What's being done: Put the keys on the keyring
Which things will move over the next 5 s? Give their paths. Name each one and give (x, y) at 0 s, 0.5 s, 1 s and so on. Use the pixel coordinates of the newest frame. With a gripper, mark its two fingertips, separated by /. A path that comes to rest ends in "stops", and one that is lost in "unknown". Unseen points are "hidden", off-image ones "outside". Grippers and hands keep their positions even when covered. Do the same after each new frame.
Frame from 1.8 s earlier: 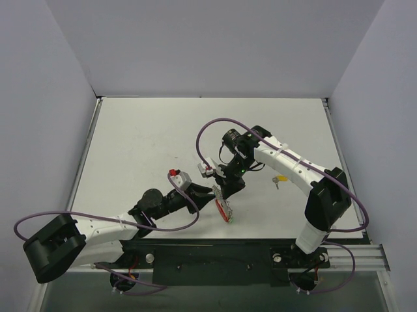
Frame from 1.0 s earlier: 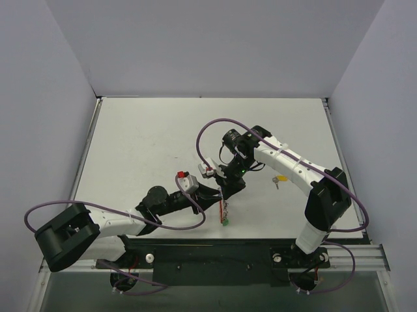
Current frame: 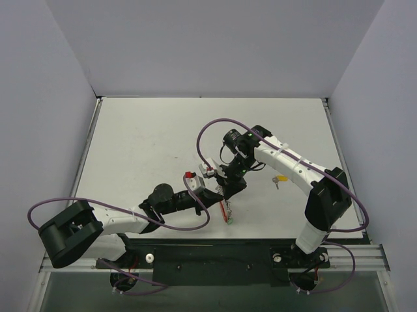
red-handled metal keyring with tagged keys: (225, 207) (218, 206) (217, 208) (218, 206) (219, 207) (221, 207) (222, 207) (223, 208) (222, 208) (220, 206) (217, 206)
robot's left gripper: (223, 197)/(223, 197) (218, 198)/(218, 198) (218, 197)/(218, 197) (217, 196)/(217, 196) (216, 197)/(216, 197) (217, 195)/(218, 198) (219, 194)/(220, 197) (219, 197)/(220, 200) (220, 198)/(220, 198) (215, 201)/(215, 201) (215, 197)/(215, 197)
robot's right gripper: (226, 199)/(225, 198) (227, 198)/(225, 193) (224, 197)/(221, 191) (221, 196)/(220, 195) (221, 197)/(220, 196) (224, 197)/(223, 196) (223, 198)/(223, 197) (223, 199)/(222, 197) (223, 199)/(223, 197) (224, 199)/(220, 191) (224, 197)/(220, 190)

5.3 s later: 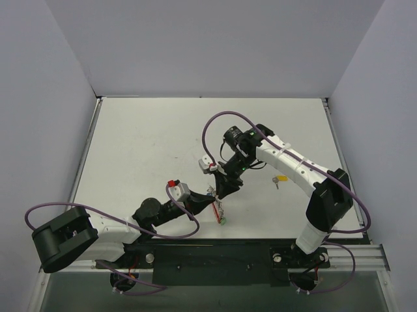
red-handled metal keyring with tagged keys: (217, 206) (218, 207) (217, 206) (216, 206) (224, 201) (227, 202) (227, 202) (226, 202) (225, 203) (225, 203) (221, 202)
robot's left gripper: (215, 198)/(215, 198) (215, 198)/(215, 198) (215, 198)/(215, 198) (211, 192)/(215, 199) (212, 189)/(215, 196) (219, 186)/(221, 191) (221, 184)/(224, 188) (216, 185)/(219, 190) (221, 188)/(224, 192) (224, 190)/(224, 190) (218, 189)/(218, 189)
robot's right gripper: (219, 198)/(217, 194) (218, 199)/(216, 196) (216, 199)/(215, 197) (217, 196)/(217, 194) (225, 191)/(224, 190) (227, 192)/(226, 191) (227, 192)/(227, 191) (226, 191)/(226, 190) (226, 192)/(226, 191) (226, 192)/(226, 191) (230, 192)/(228, 184)

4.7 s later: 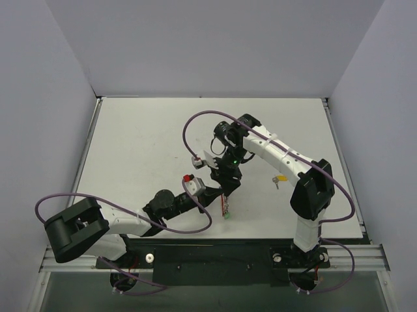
red-handled metal keyring with tagged keys: (225, 203) (218, 201) (215, 199) (217, 199) (216, 199) (221, 199) (231, 198) (229, 199) (229, 199) (229, 199) (226, 198)
robot's left gripper: (223, 191)/(223, 191) (213, 192)/(213, 192) (213, 191)/(213, 191) (214, 189)/(214, 189) (214, 188)/(214, 188) (211, 186)/(214, 190) (209, 184)/(214, 192) (220, 183)/(224, 189) (224, 184)/(226, 188) (228, 188)/(228, 188) (222, 188)/(222, 188)
robot's right gripper: (226, 195)/(224, 189) (229, 186)/(226, 178) (221, 188)/(218, 183) (220, 190)/(218, 186) (218, 191)/(217, 189) (219, 190)/(219, 189) (232, 190)/(231, 188) (232, 190)/(232, 189) (232, 191)/(232, 189) (233, 191)/(232, 190) (235, 190)/(233, 183)

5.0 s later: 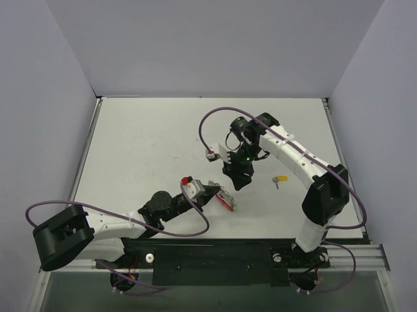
red-handled metal keyring with tagged keys: (224, 198) (220, 187) (215, 189) (215, 190) (218, 192) (219, 193) (218, 194) (218, 195) (221, 197) stops
robot's left gripper: (221, 188)/(221, 188) (213, 177)/(213, 177) (212, 176)/(212, 176) (213, 178)/(213, 178) (214, 180)/(214, 180) (215, 181)/(215, 181) (215, 181)/(215, 181) (213, 183)/(213, 183) (211, 184)/(215, 189) (214, 177)/(215, 179) (213, 182)/(215, 185)
robot's right gripper: (236, 190)/(235, 182) (224, 171)/(222, 164) (220, 179)/(218, 176) (220, 180)/(218, 176) (219, 183)/(216, 179) (218, 183)/(217, 181) (217, 185)/(216, 183) (218, 186)/(217, 185) (227, 186)/(227, 184) stops

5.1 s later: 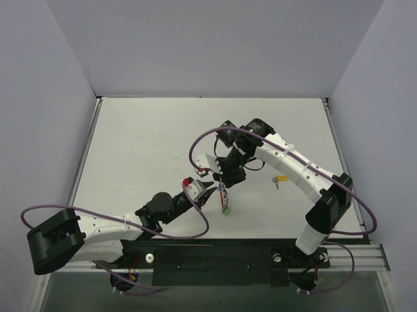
red-handled metal keyring with tagged keys: (224, 198) (225, 199) (227, 199) (227, 206) (231, 216) stops
robot's left gripper: (214, 182)/(217, 186) (217, 183)/(221, 188) (221, 184)/(224, 190) (223, 185)/(225, 188) (214, 185)/(218, 191) (201, 181)/(211, 189) (199, 176)/(210, 182) (204, 185)/(215, 189) (192, 184)/(203, 187) (188, 188)/(198, 191) (187, 189)/(198, 191)
robot's right gripper: (228, 187)/(227, 186) (229, 188)/(228, 187) (228, 189)/(228, 187) (228, 189)/(227, 187) (229, 188)/(228, 186) (238, 191)/(237, 188) (257, 179)/(260, 172) (261, 201)/(263, 184) (258, 223)/(248, 209) (252, 220)/(246, 212) (247, 220)/(243, 214)

